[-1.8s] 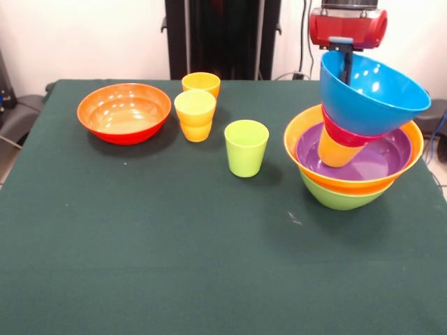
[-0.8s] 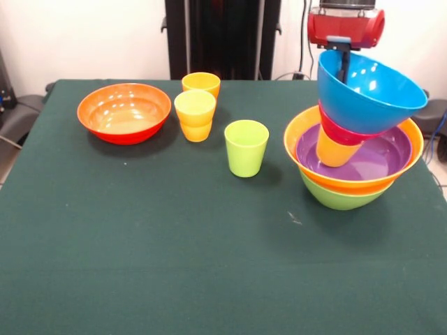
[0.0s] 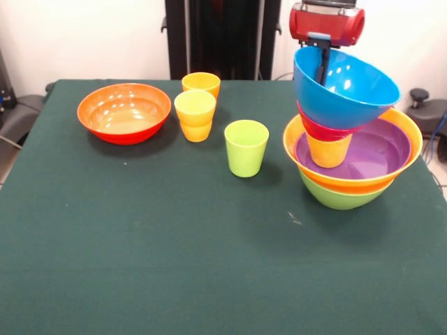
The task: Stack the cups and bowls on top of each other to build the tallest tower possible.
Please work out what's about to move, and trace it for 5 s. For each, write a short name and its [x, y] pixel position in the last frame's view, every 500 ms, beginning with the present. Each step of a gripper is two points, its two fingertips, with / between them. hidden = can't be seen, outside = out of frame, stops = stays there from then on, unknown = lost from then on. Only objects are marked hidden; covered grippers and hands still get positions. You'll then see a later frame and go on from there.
blue bowl: [346, 88] [349, 87] [351, 86] [350, 86] [349, 86] [336, 78] [319, 68] [312, 96] [312, 96] [312, 96] [308, 95]
small crimson bowl: [330, 117] [333, 116] [334, 115] [333, 115] [333, 115] [325, 100] [316, 80] [235, 134] [221, 148] [226, 149] [226, 149]
large yellow cup: [329, 139] [330, 139] [331, 139] [331, 139] [331, 139] [336, 137] [342, 134] [349, 136] stops
light green cup: [246, 148] [246, 148] [246, 148] [246, 148] [246, 148] [246, 148] [246, 148] [197, 186] [184, 188] stops
gripper: [316, 88]/[313, 88] [319, 87]/[316, 87] [319, 87]/[317, 86] [318, 87]/[316, 86] [318, 87]/[316, 86] [314, 92]/[292, 86] [293, 86]/[274, 78] [296, 78]/[278, 71] [303, 69]/[284, 61] [301, 70]/[283, 62] [290, 87]/[273, 79]

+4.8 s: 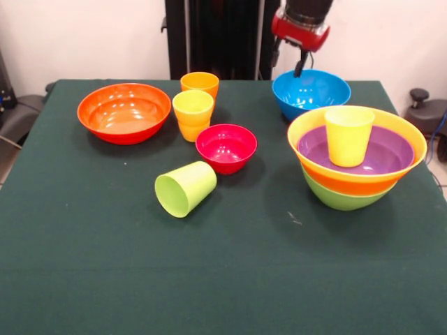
blue bowl: [312, 96] [302, 92] [294, 93] [301, 94] [320, 98] [331, 99] [340, 99] [342, 99] [343, 96] [380, 42] [412, 1]
gripper: [293, 81]/[276, 73] [272, 110]/[255, 102] [269, 113]/[252, 105] [283, 112]/[265, 104] [303, 110]/[284, 104] [299, 107]/[295, 105] [303, 103]/[300, 102] [304, 103]/[301, 102] [323, 65]/[323, 65] [349, 10]/[349, 10] outside

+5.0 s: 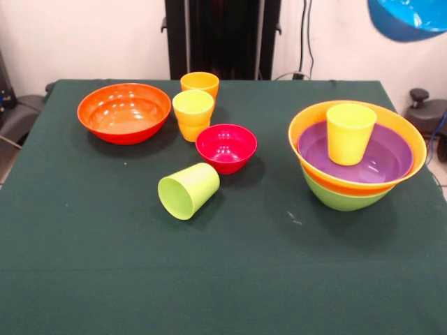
blue bowl: [412, 1] [429, 3] [408, 53] [392, 94] [394, 103] [395, 105] [388, 107] [382, 103] [381, 86] [383, 66] [364, 73]
gripper: outside outside [361, 25]/[361, 25] [337, 74]/[337, 74] [339, 82]/[339, 82] [340, 82]/[340, 82] [333, 84]/[333, 84] [326, 79]/[326, 79] [329, 58]/[329, 58] [328, 43]/[328, 43] [316, 51]/[316, 51]

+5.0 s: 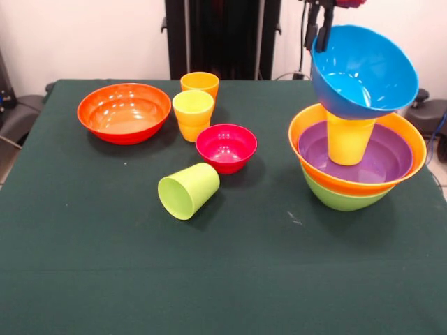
blue bowl: [364, 73] [360, 77] [366, 75] [367, 80] [375, 102] [377, 112] [378, 112] [377, 112] [375, 111] stops
gripper: [315, 53]/[315, 53] [317, 57]/[317, 57] [321, 55]/[321, 55] [321, 63]/[321, 63] [326, 87]/[326, 87] [327, 96]/[327, 96] [327, 96]/[327, 96] [328, 95]/[328, 95] [326, 92]/[326, 92] stops

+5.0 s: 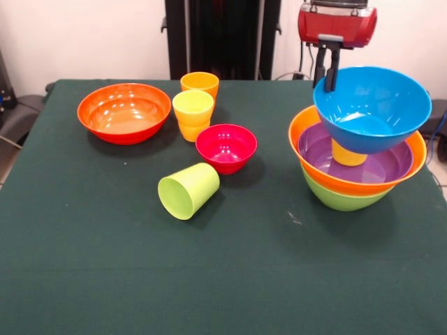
blue bowl: [372, 110] [370, 107] [365, 105] [364, 105] [344, 94] [339, 88] [351, 88] [372, 90] [372, 94] [359, 103] [348, 117]
large yellow cup: [353, 136] [353, 135] [353, 135] [353, 135] [352, 133] [352, 133] [349, 136] [341, 136] [336, 142] [328, 157] [323, 171]
shallow purple bowl: [355, 153] [355, 153] [355, 153] [355, 153] [355, 153] [354, 151] [353, 152] [353, 152] [353, 155] [352, 164] [346, 171]
large orange bowl: [357, 149] [357, 149] [357, 149] [357, 149] [357, 150] [356, 150] [354, 151] [354, 151] [354, 155] [352, 165] [346, 170]
light green bowl: [350, 174] [350, 174] [350, 174] [350, 174] [350, 174] [349, 173] [347, 174] [347, 174] [347, 177] [345, 187] [339, 193]
gripper: [326, 91]/[326, 91] [326, 88]/[326, 88] [323, 86]/[323, 86] [322, 85]/[322, 85] [328, 91]/[304, 85] [322, 91]/[300, 85] [333, 90]/[311, 84] [352, 97]/[329, 91] [343, 108]/[320, 101] [328, 121]/[306, 113] [311, 140]/[288, 131]

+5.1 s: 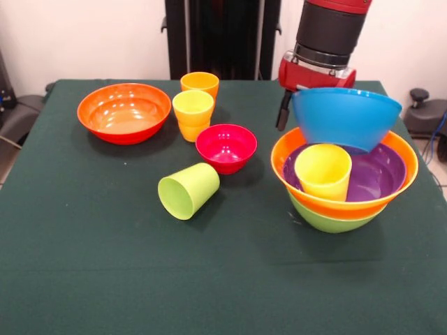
blue bowl: [346, 119] [343, 124] [345, 124] [353, 129] [357, 135] stops
gripper: [309, 143]/[285, 133] [308, 143]/[284, 133] [307, 133]/[291, 126] [310, 126]/[307, 124] [325, 124]/[301, 115] [325, 121]/[301, 111] [327, 100]/[302, 91] [320, 39]/[295, 31] [272, 48]/[248, 39] [213, 136]/[191, 125] [209, 167]/[187, 156]

